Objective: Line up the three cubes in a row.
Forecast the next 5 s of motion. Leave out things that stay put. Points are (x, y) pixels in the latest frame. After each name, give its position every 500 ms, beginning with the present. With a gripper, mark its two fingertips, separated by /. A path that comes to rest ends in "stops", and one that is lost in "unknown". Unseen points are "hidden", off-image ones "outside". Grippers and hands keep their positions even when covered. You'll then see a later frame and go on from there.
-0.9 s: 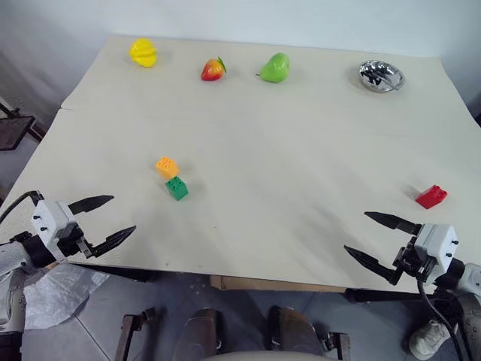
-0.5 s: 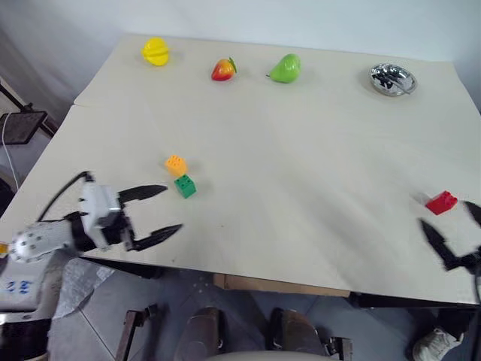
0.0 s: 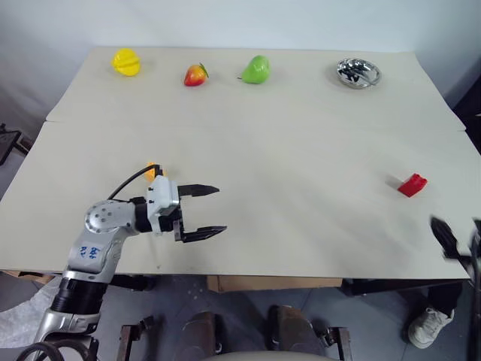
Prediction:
red cube: (413, 185) (429, 189) (403, 186) (320, 189) (310, 196) (300, 202) (305, 204) (304, 203) (307, 204) (314, 206) (310, 205)
green cube: hidden hidden hidden (167, 190) (165, 190) (163, 191) (169, 189) (168, 189) (175, 188) (235, 190) (257, 199)
orange cube: (154, 172) (162, 167) (158, 168) (156, 169) (154, 170) (152, 171) (159, 168) (158, 169) (161, 169) (169, 164) (164, 167)
left gripper: (220, 190)/(228, 227) (229, 187)/(237, 225) (224, 187)/(233, 225) (208, 182)/(218, 218) (178, 185)/(194, 220) (149, 188)/(170, 221) (64, 231)/(97, 248) (126, 194)/(152, 213) (167, 186)/(182, 196) (232, 184)/(239, 200) (256, 193)/(258, 208)
right gripper: (473, 219)/(431, 217) (438, 186)/(412, 184) (409, 185)/(394, 190) (323, 182)/(315, 198) (321, 171)/(317, 198) (319, 159)/(319, 198) (333, 188)/(329, 228) (331, 204)/(327, 244) (326, 211)/(319, 250) (354, 221)/(341, 256) (361, 223)/(346, 259)

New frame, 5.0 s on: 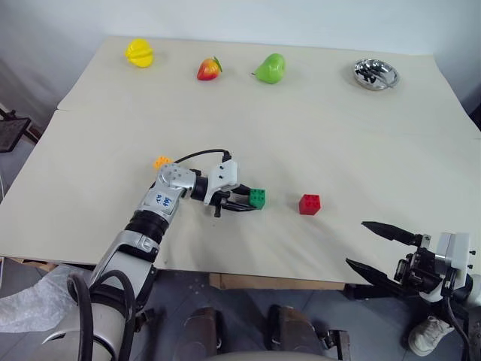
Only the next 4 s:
orange cube: (164, 167) (155, 168) (163, 168) (157, 169) (172, 177) (195, 188) (206, 193) stops
left gripper: (256, 193)/(258, 208) (223, 170)/(227, 200) (77, 216)/(113, 226) (128, 165)/(159, 175) (163, 169)/(179, 182) (197, 178)/(201, 194) (212, 177)/(212, 202) (172, 176)/(177, 206) (146, 178)/(154, 208)
right gripper: (361, 223)/(346, 259) (325, 207)/(315, 245) (313, 186)/(301, 224) (315, 194)/(307, 232) (319, 206)/(311, 244) (327, 216)/(318, 255) (332, 218)/(322, 258) (340, 207)/(331, 247) (341, 199)/(333, 240)

